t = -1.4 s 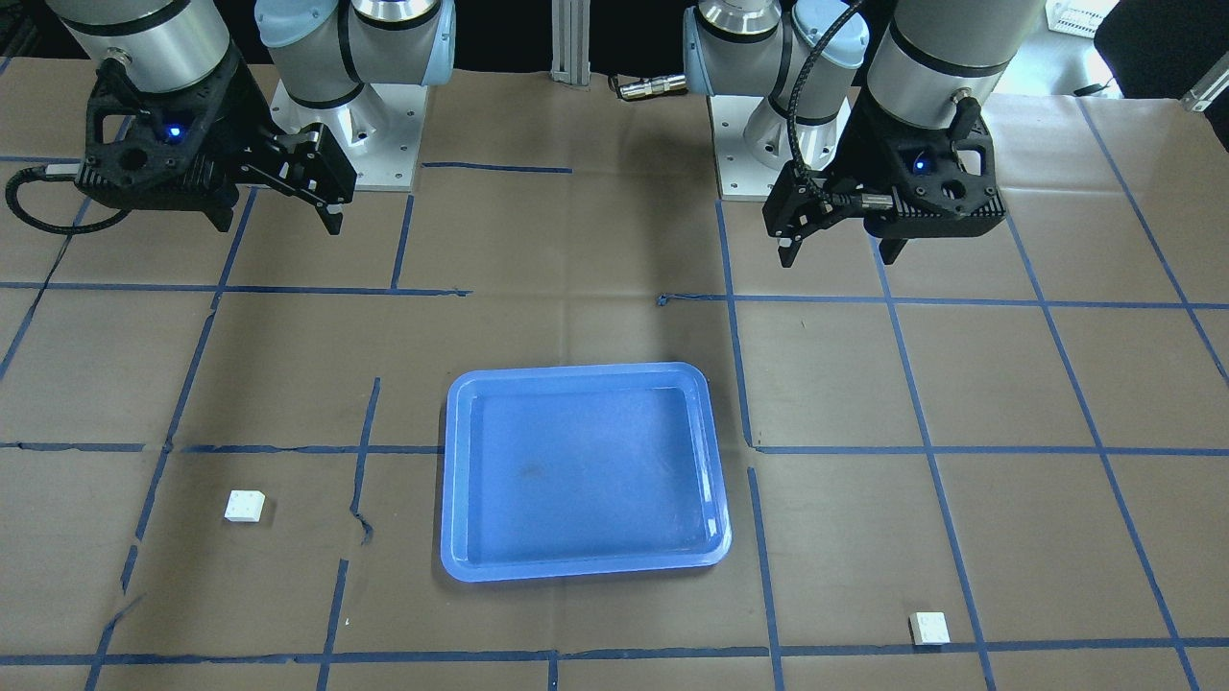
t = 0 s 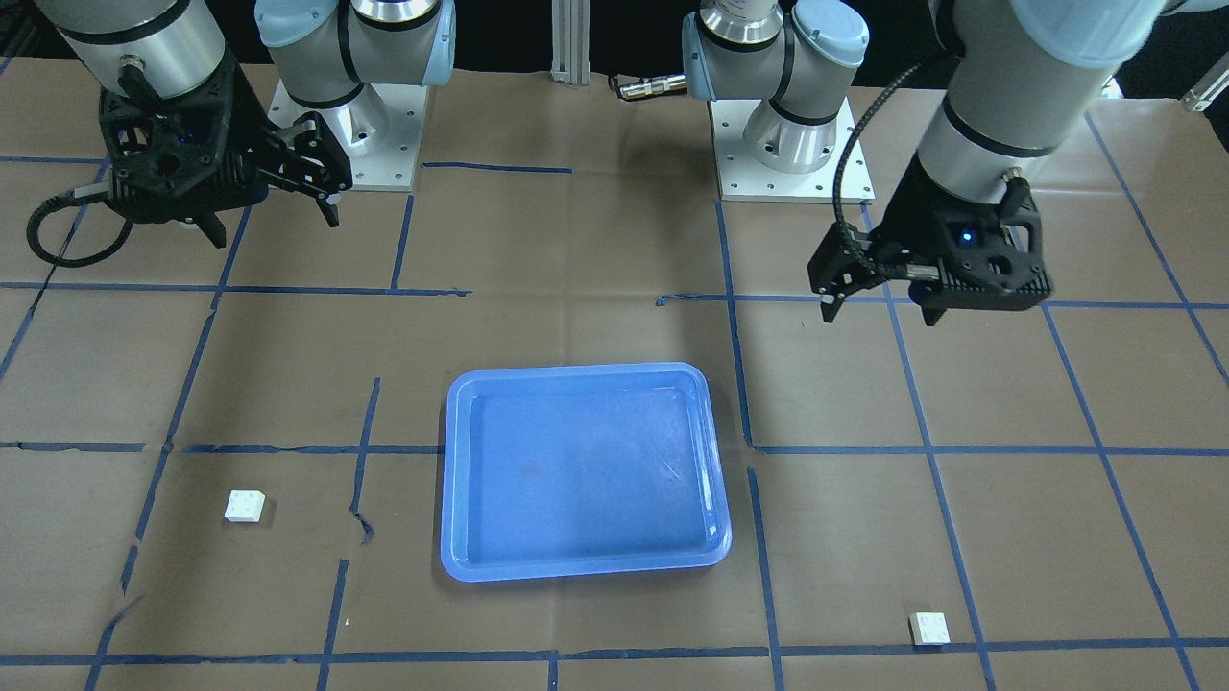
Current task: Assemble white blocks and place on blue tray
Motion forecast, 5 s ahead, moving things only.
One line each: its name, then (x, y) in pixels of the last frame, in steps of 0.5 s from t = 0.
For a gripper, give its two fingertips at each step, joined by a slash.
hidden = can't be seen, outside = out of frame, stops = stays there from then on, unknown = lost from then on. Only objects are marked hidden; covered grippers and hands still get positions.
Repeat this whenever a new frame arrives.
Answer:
white block: (929, 628) (929, 628) (929, 628) (929, 628) (929, 628) (928, 628) (926, 628) (799, 577) (653, 519) (616, 493) (604, 475)
robot's left gripper: (922, 323)/(830, 320) (985, 457)/(898, 451) (989, 568)/(907, 560) (986, 616)/(907, 606) (971, 634)/(897, 626) (950, 638)/(902, 632) (935, 635)/(906, 630) (836, 618)/(807, 603) (659, 534)/(640, 511) (587, 483)/(580, 458) (580, 466)/(577, 442)
robot's right gripper: (331, 223)/(228, 241) (272, 228)/(180, 282) (169, 262)/(112, 345) (139, 321)/(117, 407) (174, 374)/(153, 456) (202, 430)/(176, 506) (237, 442)/(218, 513) (246, 450)/(229, 519) (246, 457)/(228, 524) (246, 472)/(231, 524) (245, 490)/(236, 520)

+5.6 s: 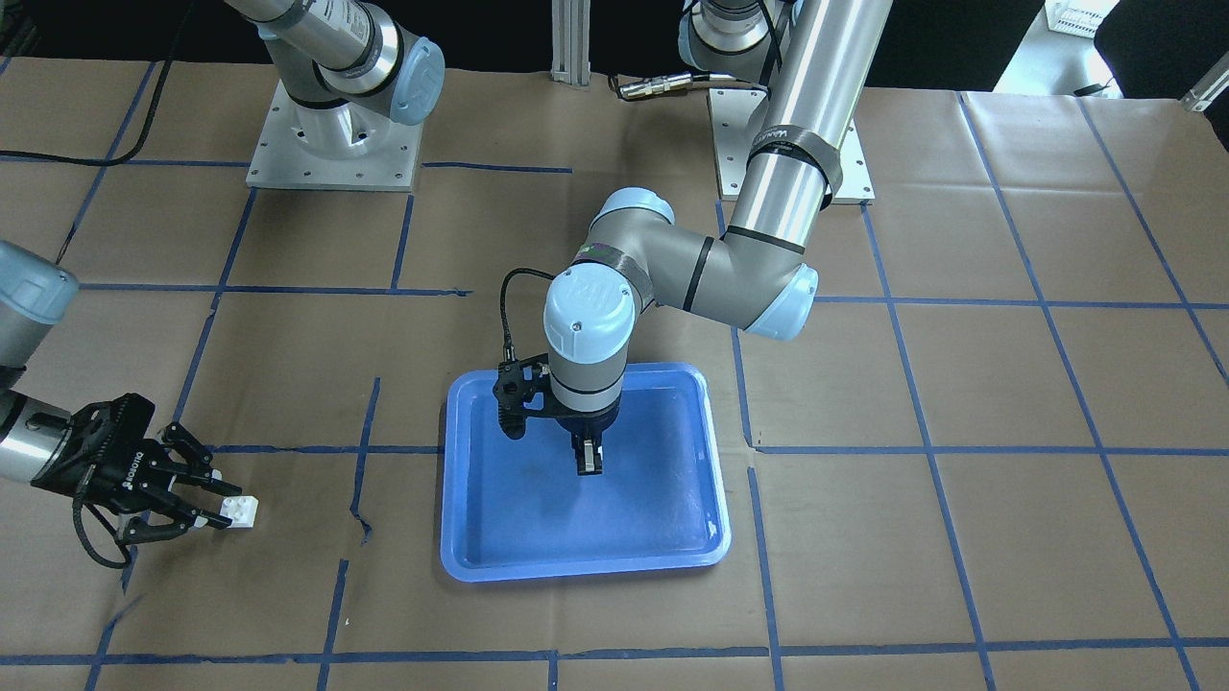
white block: (238, 511) (210, 505) (263, 458) (349, 440) (454, 440) (540, 442) (554, 451) (558, 450) stops
robot's left gripper: (584, 462)/(583, 437) (586, 465)/(584, 437) (621, 467)/(611, 411) (726, 387)/(694, 331) (812, 312)/(746, 271) (876, 287)/(783, 262) (881, 267)/(787, 259) stops
robot's right gripper: (237, 497)/(228, 523) (210, 489)/(199, 516) (247, 437)/(238, 465) (339, 418)/(335, 444) (459, 422)/(456, 448) (543, 428)/(541, 452) (552, 437)/(550, 461) (553, 435)/(551, 458) (557, 436)/(556, 460) stops

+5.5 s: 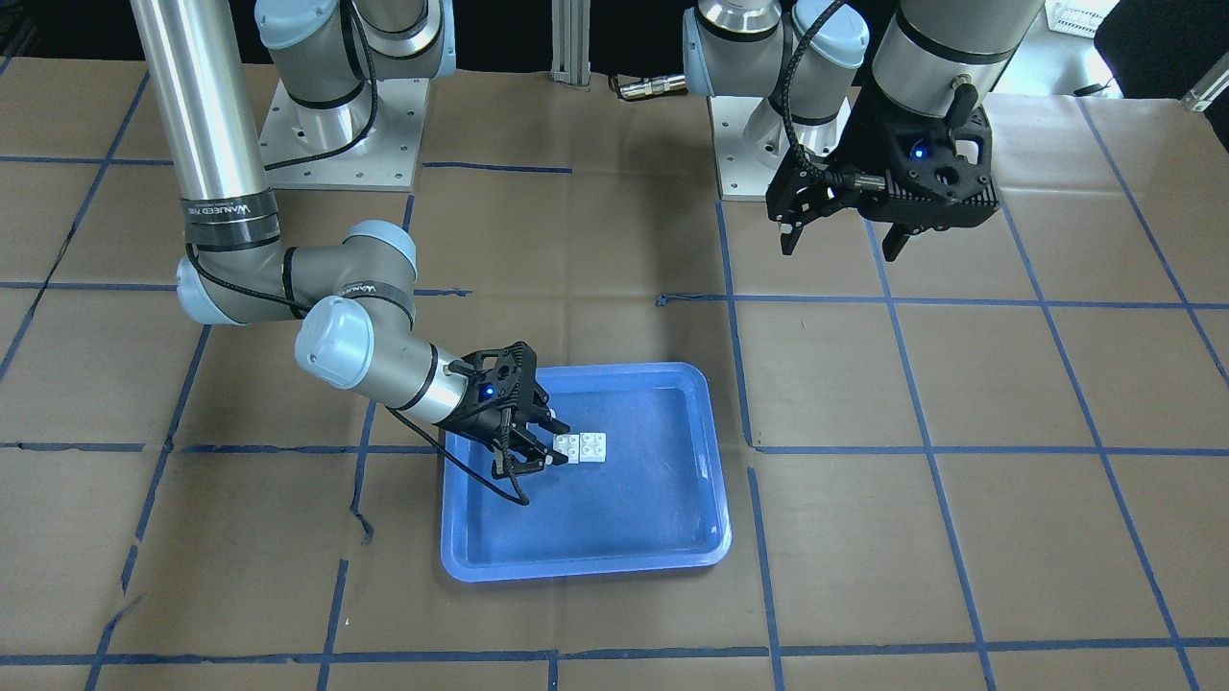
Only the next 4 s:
robot's right gripper: (566, 434)/(564, 458) (567, 430)/(564, 461) (563, 432)/(554, 482) (525, 414)/(495, 485) (457, 387)/(399, 449) (379, 330)/(291, 360) (349, 269)/(250, 273) (338, 248)/(236, 246) (339, 246)/(237, 245)

